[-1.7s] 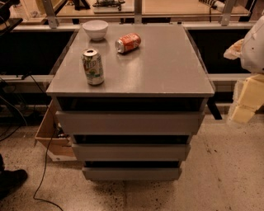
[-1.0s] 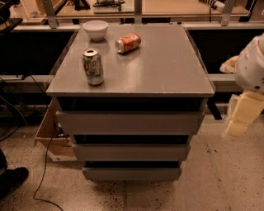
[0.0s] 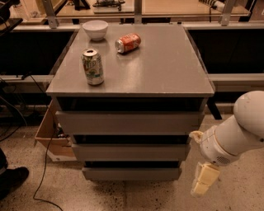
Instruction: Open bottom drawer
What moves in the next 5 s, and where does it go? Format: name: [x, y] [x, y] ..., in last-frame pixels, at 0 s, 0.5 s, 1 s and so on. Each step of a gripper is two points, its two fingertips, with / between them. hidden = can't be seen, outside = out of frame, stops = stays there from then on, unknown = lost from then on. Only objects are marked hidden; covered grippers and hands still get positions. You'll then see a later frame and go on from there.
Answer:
robot gripper with yellow fingers: [190, 135]/[196, 194] [185, 141]/[189, 199] [176, 148]/[178, 203] [164, 157]/[165, 207] [152, 165]/[151, 209] [148, 169]/[147, 209] [150, 171]/[147, 209] [154, 172]/[149, 209] [158, 173]/[150, 209] [158, 168]/[150, 203] [159, 164]/[149, 197]

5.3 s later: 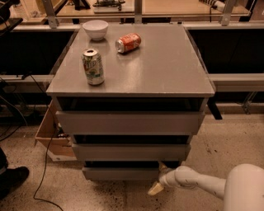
gray cabinet drawer: [132, 171] [132, 171] [132, 172] [132, 174] [132, 176] [132, 177] [132, 181] [132, 185] [132, 190] stops
robot gripper with yellow fingers: [159, 162]/[149, 194] [159, 164]/[148, 193] [156, 167]/[148, 191] [154, 169]/[147, 192] [154, 169]/[147, 197] [153, 176]/[147, 208] [151, 183]/[146, 209] [148, 193]/[143, 209] [145, 206]/[141, 209] [147, 204]/[144, 209] [153, 199]/[148, 209]

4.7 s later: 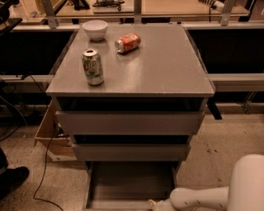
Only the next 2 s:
robot gripper with yellow fingers: [149, 201]/[145, 209] [154, 198]/[149, 209] [158, 195]/[152, 209] [162, 191]/[157, 209] [171, 186]/[166, 209]

